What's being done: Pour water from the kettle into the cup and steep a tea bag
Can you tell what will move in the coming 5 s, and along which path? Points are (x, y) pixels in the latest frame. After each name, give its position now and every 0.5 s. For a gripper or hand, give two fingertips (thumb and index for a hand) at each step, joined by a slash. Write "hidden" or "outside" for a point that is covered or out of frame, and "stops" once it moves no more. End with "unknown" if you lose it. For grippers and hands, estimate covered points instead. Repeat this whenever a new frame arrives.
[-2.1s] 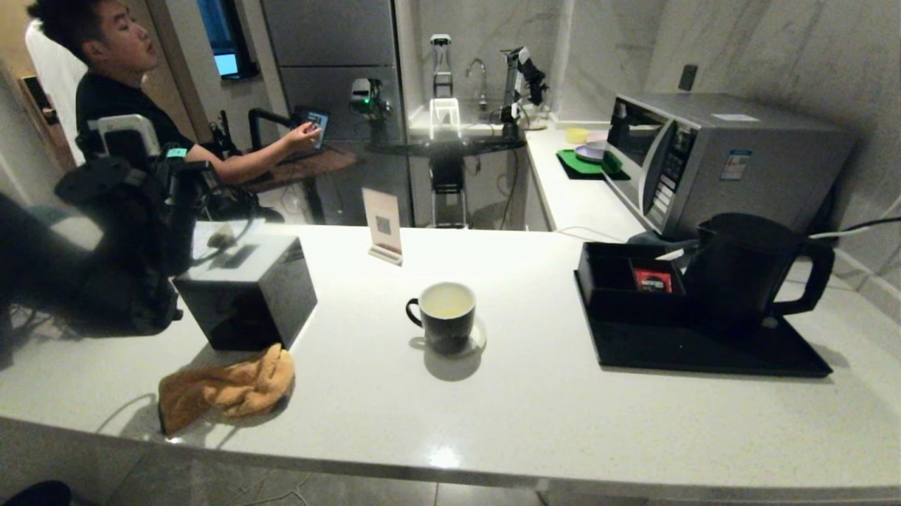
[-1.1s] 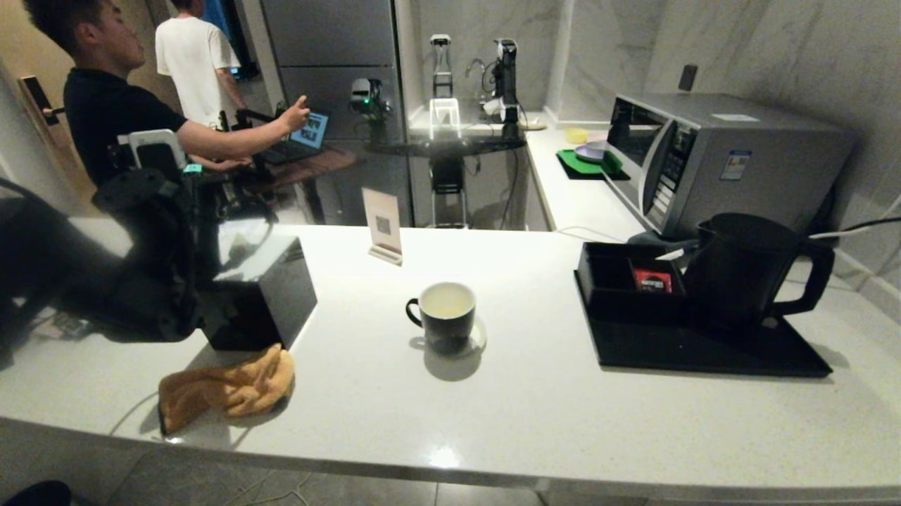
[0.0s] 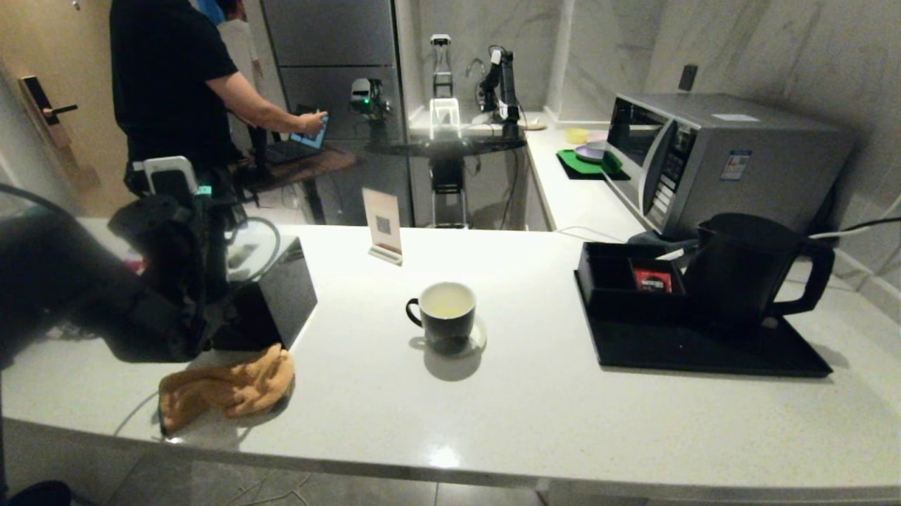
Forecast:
person's right hand: (318, 114)/(327, 115) (328, 114)/(334, 125) (332, 111)/(338, 122) (333, 111)/(338, 122) (333, 110)/(339, 121) (332, 107)/(337, 119) (323, 96)/(328, 107) (315, 89)/(320, 100) (309, 91)/(313, 102) (307, 97)/(311, 110) (309, 108)/(311, 122)
robot's left gripper: (197, 191)/(199, 191) (201, 192)/(204, 192) (178, 197)/(223, 189) (165, 202)/(229, 190) (152, 212)/(222, 195) (141, 211)/(218, 201) (156, 203)/(232, 209) (163, 199)/(237, 211) (145, 191)/(221, 210) (134, 181)/(209, 208) (144, 175)/(214, 206)

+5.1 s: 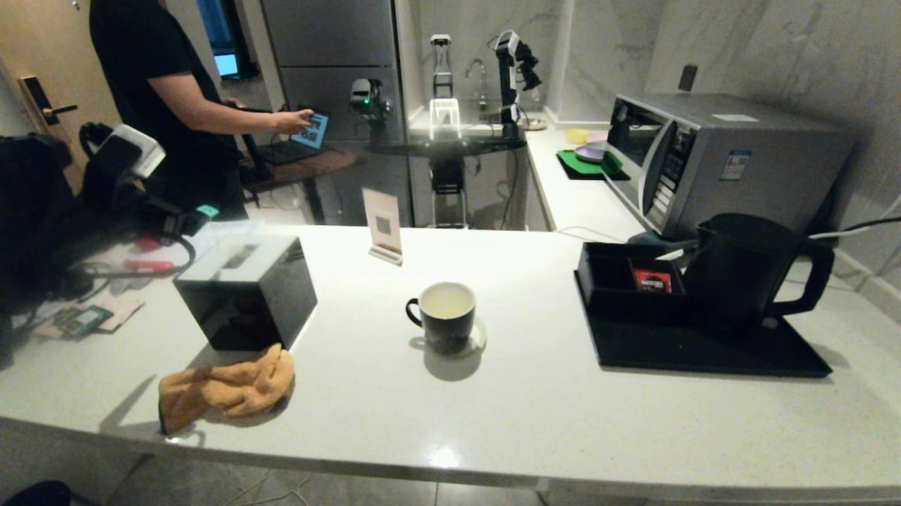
person's right hand: (310, 111)/(311, 125) (312, 119)/(311, 132) (314, 126)/(311, 138) (315, 131)/(313, 141) (315, 134)/(313, 143) (319, 136)/(315, 144) (321, 136)/(317, 145) (322, 136)/(318, 145) (322, 136)/(317, 145) (318, 129)/(314, 140) (317, 119)/(317, 130)
robot's left gripper: (148, 178)/(217, 209) (144, 172)/(212, 206) (132, 159)/(198, 203) (131, 142)/(193, 195) (143, 159)/(197, 212) (150, 172)/(199, 224) (155, 173)/(201, 220) (187, 203)/(188, 204) (189, 215)/(190, 216) (199, 209)/(199, 210) (222, 226)/(222, 227)

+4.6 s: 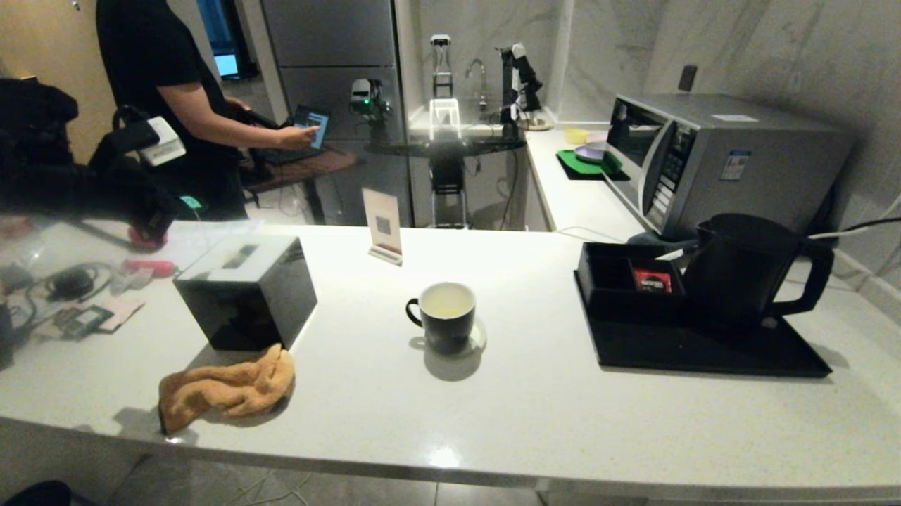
person's right hand: (317, 128)/(314, 139) (317, 116)/(317, 127) (317, 105)/(322, 118) (319, 101)/(325, 113) (326, 107)/(330, 119) (331, 114)/(334, 125) (332, 112)/(337, 124) (333, 111)/(338, 123) (330, 106)/(335, 118) (323, 97)/(328, 110) (317, 89)/(321, 101)
robot's left gripper: (205, 210)/(206, 211) (224, 230)/(225, 231) (236, 248)/(237, 249) (243, 258)/(243, 259) (240, 246)/(240, 247) (229, 217)/(230, 218) (220, 203)/(221, 204) (220, 203)/(220, 204) (211, 196)/(227, 215) (184, 187)/(215, 223) (168, 187)/(200, 235)

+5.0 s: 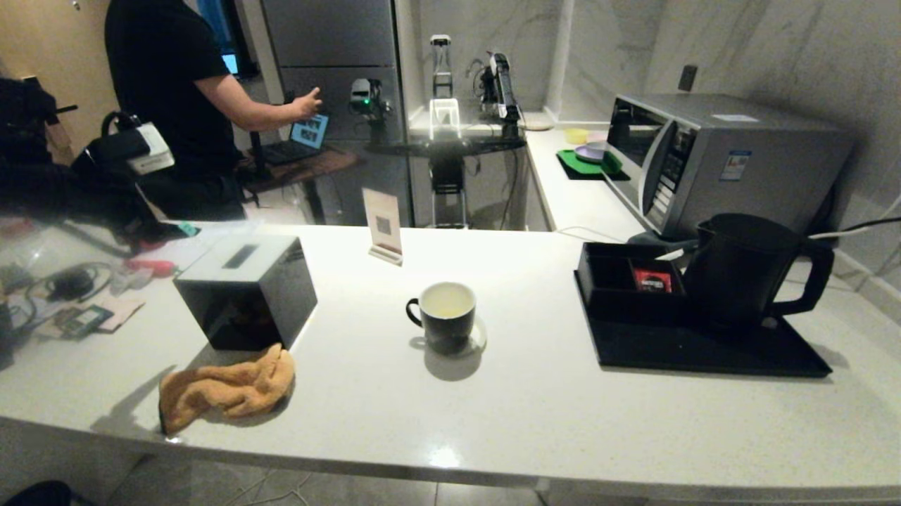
person's right hand: (317, 89)/(321, 101) (308, 94)/(311, 107) (302, 110)/(302, 123) (299, 126)/(294, 137) (299, 130)/(297, 140) (305, 120)/(308, 133) (310, 123)/(310, 135) (315, 128)/(313, 139) stops
robot's left gripper: (168, 187)/(200, 235) (143, 190)/(183, 240) (135, 183)/(176, 237) (130, 159)/(195, 199) (156, 118)/(231, 145) (181, 147)/(184, 148) (132, 198)/(134, 198) (62, 373)/(65, 374) outside outside outside

